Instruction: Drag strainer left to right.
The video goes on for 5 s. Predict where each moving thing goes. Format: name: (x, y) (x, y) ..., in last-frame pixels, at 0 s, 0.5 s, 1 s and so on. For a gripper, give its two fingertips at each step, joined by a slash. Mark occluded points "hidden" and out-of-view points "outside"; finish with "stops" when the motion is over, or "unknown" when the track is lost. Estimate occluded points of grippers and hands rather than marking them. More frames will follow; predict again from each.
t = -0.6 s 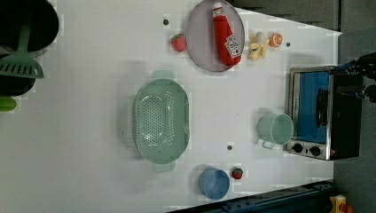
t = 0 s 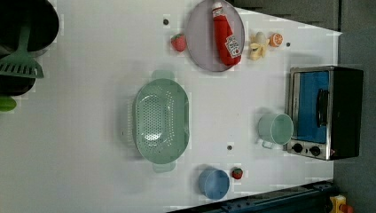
green oval strainer: (162, 121) (162, 121) (162, 121) (162, 121) (164, 122) (166, 123) (169, 123) (186, 119) (207, 117) (226, 115) (242, 113)
black two-finger gripper: outside outside (169, 138)/(188, 167) (156, 126)/(165, 157) (159, 123)/(167, 152) (163, 120)/(169, 147) (168, 116)/(172, 142) (190, 105)/(191, 132) (209, 104)/(210, 129) (226, 101)/(228, 125) (243, 99)/(244, 123)

